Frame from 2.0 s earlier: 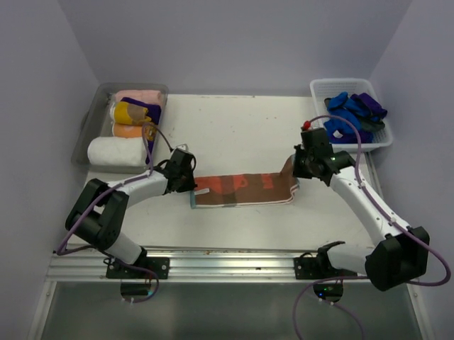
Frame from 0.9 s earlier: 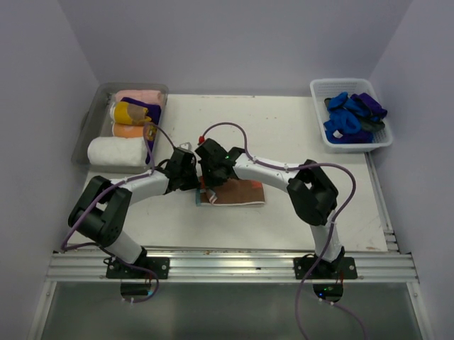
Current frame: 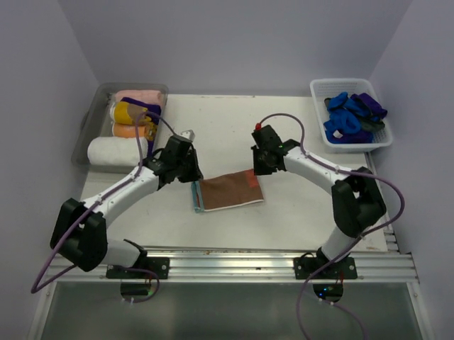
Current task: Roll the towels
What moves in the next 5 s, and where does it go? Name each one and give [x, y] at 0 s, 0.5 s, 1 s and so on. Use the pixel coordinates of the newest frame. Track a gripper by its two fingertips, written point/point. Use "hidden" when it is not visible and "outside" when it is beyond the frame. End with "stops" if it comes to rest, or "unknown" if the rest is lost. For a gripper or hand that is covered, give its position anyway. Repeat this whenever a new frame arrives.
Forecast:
brown and orange towel: [228, 191] [229, 191] [231, 186] stops
robot's left gripper: [203, 177]/[203, 177] [206, 196]/[206, 196] [219, 167]/[219, 167] [222, 158]/[225, 158] [225, 198]/[225, 198] [226, 204]/[226, 204] [226, 192]/[226, 192] [225, 212]/[225, 212] [217, 198]/[217, 198] [210, 191]/[210, 191] [207, 190]/[207, 190]
robot's right gripper: [255, 174]/[257, 173] [256, 181]/[257, 181] [252, 216]/[252, 216] [245, 198]/[245, 198] [247, 196]/[247, 196] [244, 181]/[244, 181] [249, 183]/[249, 183] [251, 204]/[251, 204] [249, 203]/[251, 203] [238, 210]/[239, 210] [239, 206]/[249, 200]

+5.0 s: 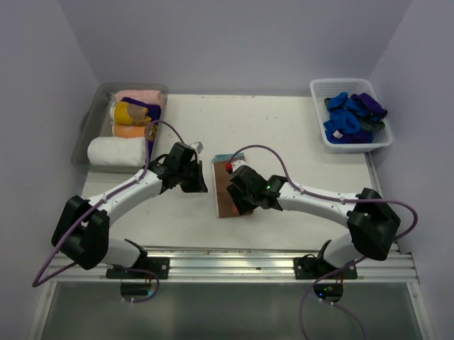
robot's left gripper: [207, 190]/[207, 190] [207, 190]/[207, 190] [206, 192]/[206, 192] [222, 195]/[222, 195] [228, 193]/[228, 193] [225, 186]/[225, 186] [227, 199]/[227, 199] [226, 198]/[226, 198] [223, 190]/[223, 190] [213, 184]/[213, 184] [223, 196]/[223, 196]
robot's right gripper: [239, 208]/[249, 201] [238, 218]/[245, 209] [240, 209]/[241, 208] [241, 207]/[241, 207] [238, 202]/[238, 202] [235, 207]/[235, 207] [234, 206]/[234, 206] [235, 200]/[235, 200] stops

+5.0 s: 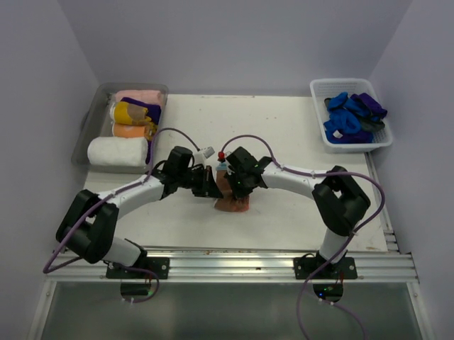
brown and orange towel: [232, 190] [231, 189] [232, 188] [233, 187] [233, 188] [233, 187] [237, 192] [240, 197] [244, 197] [246, 197] [242, 197]
robot's left gripper: [223, 196]/[223, 196] [223, 198]/[223, 198] [224, 197]/[224, 197] [224, 196]/[224, 196] [225, 191]/[225, 191] [226, 193]/[226, 193] [228, 191]/[228, 191] [227, 192]/[227, 192] [229, 193]/[229, 193] [229, 190]/[229, 190] [208, 184]/[218, 181]
robot's right gripper: [236, 197]/[236, 197] [236, 196]/[237, 196] [237, 193]/[240, 192] [250, 197]/[250, 197] [244, 186]/[244, 186] [244, 193]/[244, 193] [244, 208]/[244, 208] [233, 203]/[241, 197] [227, 215]/[235, 205] [231, 208]/[232, 208] [231, 209]/[232, 208]

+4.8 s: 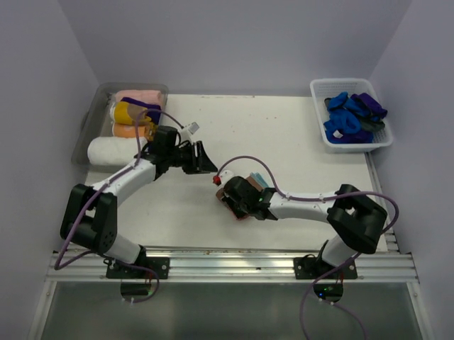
brown and orange towel: [243, 196] [239, 199] [239, 200] [242, 200] [243, 201] [240, 202] [242, 203] [246, 203] [249, 203] stops
robot's left gripper: [211, 172]/[217, 170] [212, 199]/[224, 195] [220, 199]/[225, 197] [223, 200]/[223, 200] [222, 201]/[222, 201] [220, 200]/[221, 199] [211, 187]/[216, 184] [218, 191]/[218, 191] [228, 200]/[228, 200] [232, 200]/[232, 200] [234, 199]/[234, 199]
robot's right gripper: [233, 208]/[233, 208] [230, 211]/[230, 210] [232, 211]/[233, 211] [229, 216]/[240, 206] [224, 214]/[232, 203] [228, 211]/[229, 210] [229, 211]/[230, 211] [233, 205]/[234, 205] [235, 208]/[235, 208] stops

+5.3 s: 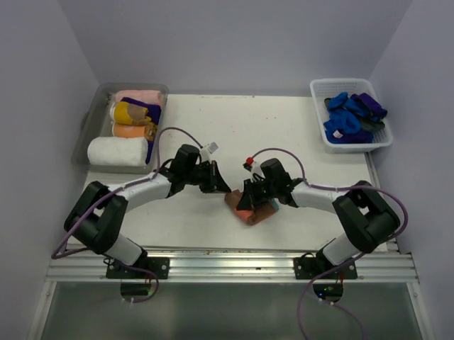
brown and orange towel: [252, 204] [251, 208] [252, 208] [254, 207] [252, 207] [251, 208] [252, 208] [257, 206] [257, 206] [263, 203] [268, 199]
robot's left gripper: [230, 190]/[230, 190] [240, 186]/[240, 186] [244, 195]/[244, 195] [234, 200]/[234, 200] [234, 200]/[234, 200] [232, 182]/[232, 182] [231, 201]/[231, 201] [240, 203]/[240, 203] [240, 203]/[240, 203] [241, 201]/[241, 201] [242, 198]/[242, 198]
robot's right gripper: [238, 208]/[238, 208] [239, 214]/[239, 213] [240, 213]/[240, 213] [245, 214]/[246, 214] [244, 216]/[245, 216] [240, 216]/[241, 216] [239, 215]/[240, 215] [244, 213]/[255, 210] [254, 211]/[257, 209] [255, 213]/[259, 210] [252, 217]/[267, 208]

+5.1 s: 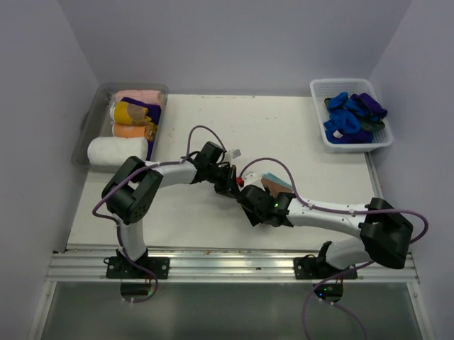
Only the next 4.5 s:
brown and orange towel: [270, 198] [269, 198] [264, 199] [237, 204] [227, 203] [226, 199] [225, 202] stops
robot's left gripper: [242, 198]/[242, 198] [238, 191]/[238, 191] [228, 189]/[228, 189] [203, 180]/[204, 179] [208, 192]/[209, 191] [204, 187]/[207, 186] [194, 196]/[205, 190] [199, 205]/[208, 197] [206, 203]/[209, 201] [210, 201]/[210, 201]
robot's right gripper: [253, 215]/[266, 208] [246, 211]/[262, 200] [253, 211]/[258, 207] [224, 210]/[225, 210] [214, 215]/[215, 215] [218, 205]/[218, 205] [215, 211]/[215, 210] [214, 211]/[214, 211] [214, 211]/[214, 211] [218, 202]/[228, 194]

